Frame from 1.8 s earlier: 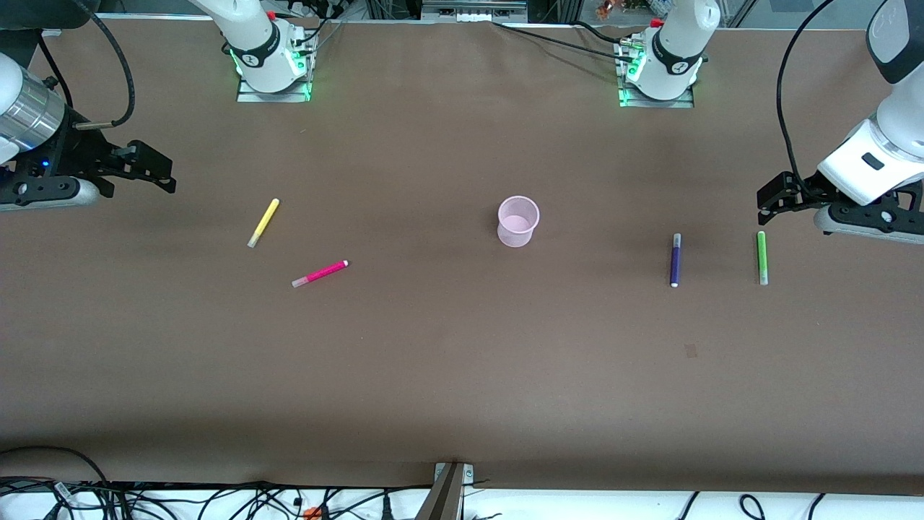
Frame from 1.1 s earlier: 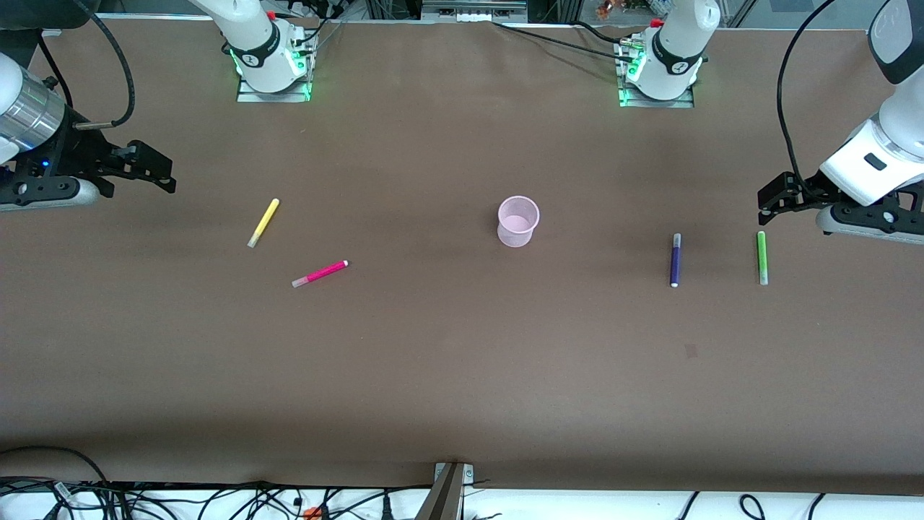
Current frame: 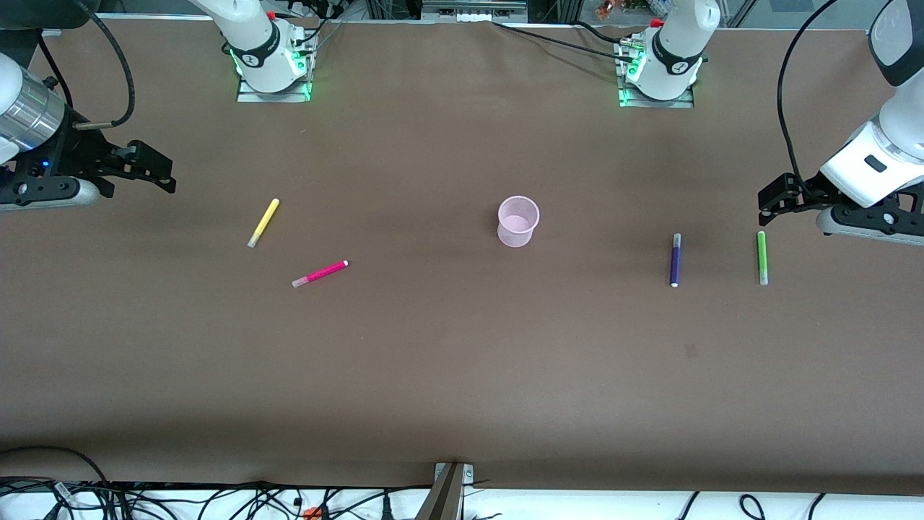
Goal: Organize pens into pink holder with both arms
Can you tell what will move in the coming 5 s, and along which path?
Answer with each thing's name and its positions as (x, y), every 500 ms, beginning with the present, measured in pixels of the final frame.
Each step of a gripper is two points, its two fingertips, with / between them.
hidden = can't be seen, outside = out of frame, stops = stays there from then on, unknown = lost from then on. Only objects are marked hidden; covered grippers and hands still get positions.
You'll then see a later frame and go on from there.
purple pen: (676, 260) (676, 260) (676, 260) (676, 260) (676, 260) (676, 260) (676, 260) (678, 260) (681, 258) hidden (523, 237)
robot's left gripper: (762, 220)/(821, 229) (759, 222)/(817, 231) (755, 234)/(811, 243) (713, 280)/(760, 289) (685, 297)/(727, 306) (671, 289)/(710, 298) (661, 272)/(689, 280) (669, 276)/(676, 278) (673, 276)/(680, 279) (592, 247)/(598, 253) (510, 227)/(511, 235)
robot's right gripper: (115, 192)/(171, 188) (115, 192)/(171, 188) (115, 192)/(171, 188) (116, 192)/(171, 188) (116, 192)/(172, 188) (116, 192)/(172, 188) (117, 192)/(172, 188) (120, 192)/(176, 188) (132, 187)/(185, 191) (153, 193)/(206, 198) (194, 223)/(242, 231)

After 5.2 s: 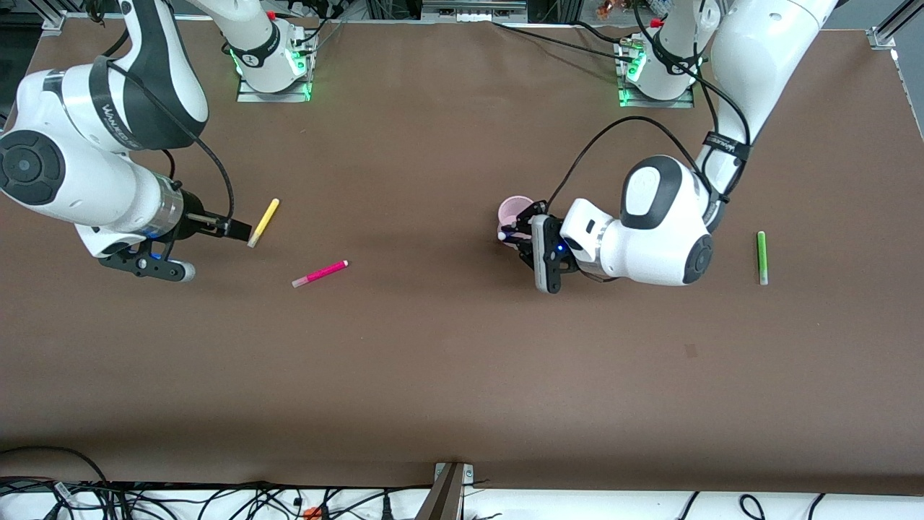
purple pen: (523, 237) (511, 211) (512, 212) (514, 220) (513, 221) (513, 221) (513, 221) (513, 221) hidden hidden hidden
pink pen: (321, 273) (321, 273) (321, 273) (321, 274) (321, 277) (333, 279) (361, 269) (436, 248) (525, 215) (535, 212) (533, 213)
robot's left gripper: (504, 228)/(504, 237) (491, 204)/(491, 212) (493, 202)/(493, 212) (506, 182)/(509, 220) (561, 199)/(580, 239) (662, 229)/(695, 267) (735, 215)/(780, 251) (753, 210)/(812, 222) (777, 195)/(837, 202) stops
robot's right gripper: (198, 223)/(244, 234) (262, 243)/(294, 271) (314, 256)/(338, 283) (335, 256)/(352, 276) (329, 259)/(345, 277) (336, 266)/(340, 271) (363, 255)/(367, 261) (449, 229)/(452, 235) (549, 190)/(551, 198) (556, 190)/(559, 197) (548, 199)/(550, 205)

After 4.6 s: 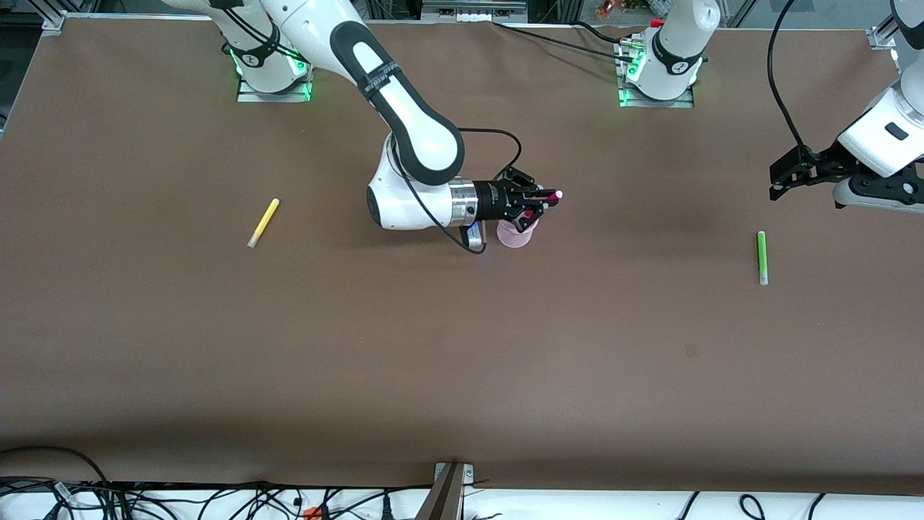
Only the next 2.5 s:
robot's right gripper: (554, 193)/(556, 200) (547, 200)/(549, 207) (531, 195)/(544, 224) (438, 226)/(463, 254) (299, 199)/(338, 217) (153, 170)/(206, 176)

